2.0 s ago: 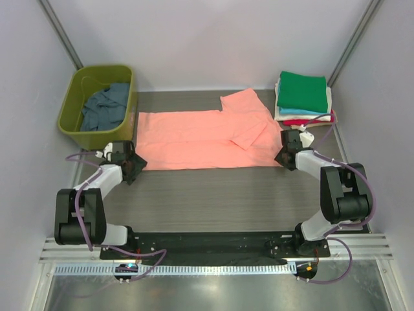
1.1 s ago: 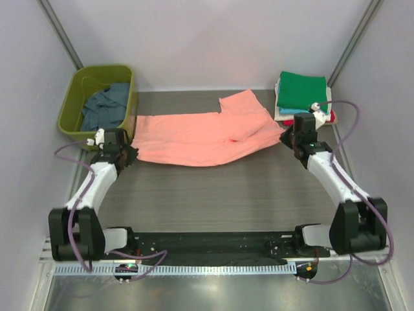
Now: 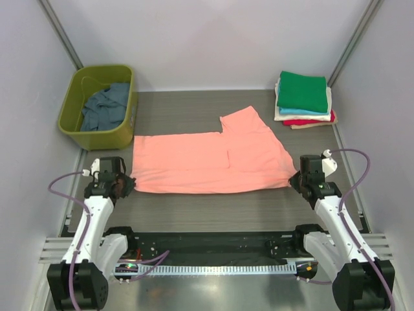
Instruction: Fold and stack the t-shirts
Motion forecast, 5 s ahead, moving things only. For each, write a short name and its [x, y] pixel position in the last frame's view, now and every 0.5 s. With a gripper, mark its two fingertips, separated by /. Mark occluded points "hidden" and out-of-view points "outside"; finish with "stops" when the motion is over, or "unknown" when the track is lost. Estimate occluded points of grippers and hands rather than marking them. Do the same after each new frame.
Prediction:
salmon pink t-shirt: [217, 158] [217, 165] [217, 165] [217, 165] [217, 165] [217, 165] [217, 167] [216, 170] stops
robot's left gripper: [133, 185]/[133, 185] [127, 197]/[139, 178] [111, 173]/[130, 158] [112, 174]/[131, 160] [112, 174]/[131, 160] [111, 174]/[129, 160] [109, 175]/[126, 160] [128, 154]/[144, 142] [140, 137]/[155, 128] [147, 141]/[159, 135] [151, 138]/[156, 136]
robot's right gripper: [293, 180]/[294, 181] [287, 177]/[302, 194] [263, 121]/[282, 132] [245, 100]/[261, 104] [245, 107]/[257, 109] [252, 109]/[252, 109] [248, 113]/[248, 113] [267, 131]/[267, 131] [297, 134]/[297, 134] [293, 134]/[293, 134] [292, 133]/[292, 133]

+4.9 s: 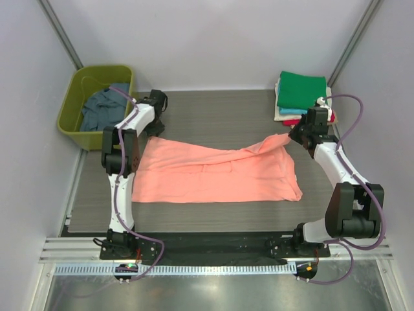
salmon pink t-shirt: [217, 172] [218, 171] [218, 164] [219, 168] [219, 175] [218, 178] [216, 177] [212, 169] [215, 160] [214, 166] [210, 168]
robot's left gripper: [151, 138]/[156, 135] [153, 137]/[153, 137] [141, 126]/[141, 126] [137, 145]/[137, 145] [133, 160]/[133, 160] [119, 172]/[133, 160] [145, 173]/[159, 165] [157, 180]/[170, 175] [195, 194]/[208, 189] [222, 215]/[234, 210] [221, 220]/[235, 216]
robot's right gripper: [292, 133]/[292, 133] [290, 131]/[290, 131] [290, 114]/[290, 114] [291, 128]/[291, 128] [293, 160]/[293, 160] [294, 167]/[302, 182] [260, 177]/[271, 189] [243, 151]/[255, 161] [213, 119]/[225, 125] [198, 113]/[209, 116] [197, 114]/[209, 116]

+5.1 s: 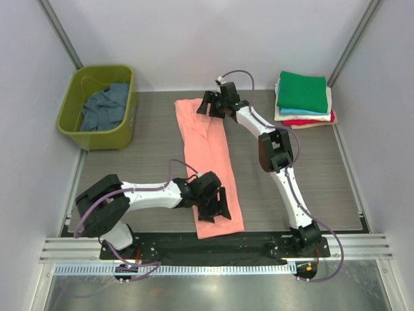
salmon pink t-shirt: [210, 168] [216, 160] [217, 160] [217, 160] [217, 160] [217, 160] [217, 160] [217, 160] [217, 158] [217, 145] [217, 137]
robot's left gripper: [215, 221]/[230, 218] [192, 222]/[208, 219] [190, 216]/[208, 213] [187, 202]/[207, 200] [178, 207]/[194, 205] [180, 220]/[193, 218] [185, 223]/[195, 221] [196, 222]/[196, 222] [196, 211]/[196, 211] [193, 183]/[193, 183] [193, 145]/[193, 145]
robot's right gripper: [198, 113]/[210, 115] [217, 107]/[230, 112] [213, 107]/[226, 111] [205, 109]/[220, 111] [228, 176]/[244, 179] [227, 222]/[241, 223] [232, 224]/[236, 225] [236, 225]/[236, 225] [238, 216]/[238, 216] [239, 178]/[239, 178] [242, 146]/[242, 146]

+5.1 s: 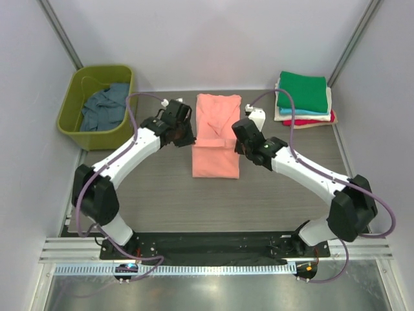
salmon pink t-shirt: [217, 136] [217, 136] [217, 136] [217, 136] [217, 136] [217, 136] [217, 137] [217, 138] [212, 154] [210, 168] [209, 159]
robot's left gripper: [194, 142]/[194, 142] [197, 139]/[197, 139] [193, 120]/[204, 115] [176, 153]/[186, 148] [178, 179]/[189, 176] [185, 180]/[195, 176] [194, 173]/[199, 171] [198, 173]/[198, 173] [194, 189]/[194, 189] [184, 199]/[184, 199] [185, 166]/[185, 166]
robot's right gripper: [241, 144]/[242, 144] [240, 142]/[240, 142] [234, 115]/[248, 118] [238, 151]/[252, 155] [233, 176]/[246, 180] [230, 173]/[242, 177] [232, 172]/[238, 173] [236, 174]/[236, 174] [238, 186]/[238, 186] [236, 198]/[236, 198] [237, 162]/[237, 162]

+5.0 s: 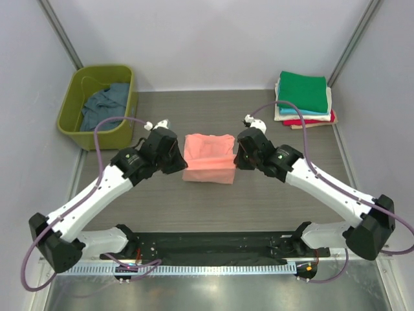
salmon pink t-shirt: [209, 159] [209, 157] [209, 152] [203, 143] [192, 136] [190, 137] [189, 137] [191, 138] [191, 139] [192, 142] [193, 147]
robot's left gripper: [186, 164]/[186, 164] [188, 139]/[188, 139] [188, 134]/[188, 134] [184, 127]/[184, 127] [170, 120]/[170, 120] [166, 124]/[166, 124] [159, 126]/[160, 126] [148, 124]/[160, 118] [163, 146]/[174, 140] [174, 138]/[174, 138] [167, 138]/[177, 133]
robot's right gripper: [238, 161]/[238, 161] [236, 142]/[236, 142] [233, 135]/[233, 135] [224, 125]/[233, 126] [219, 129]/[233, 131] [175, 137]/[180, 139] [171, 146]/[180, 148] [201, 123]/[214, 126] [216, 139]/[228, 142] [211, 165]/[211, 165] [224, 166]/[239, 170]

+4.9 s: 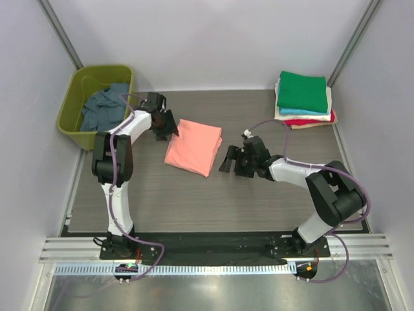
salmon pink t-shirt: [193, 147] [193, 147] [190, 148] [192, 148] [225, 134] [256, 112] [280, 94] [298, 81] [301, 81] [304, 86] [305, 89]
robot's left gripper: [168, 139]/[178, 135] [156, 130]/[169, 126] [138, 164]/[151, 162] [137, 162]/[151, 160] [138, 162]/[151, 160] [138, 162]/[151, 160] [139, 164]/[152, 162] stops
robot's right gripper: [220, 170]/[236, 173] [218, 138]/[229, 144] [210, 139]/[216, 142] [211, 144]/[212, 144] [242, 120]/[242, 120] [266, 97]/[267, 97] [298, 77]/[298, 77] [316, 61]/[317, 61] [318, 61]/[319, 61] [320, 75]/[331, 79] [343, 57]/[357, 68]

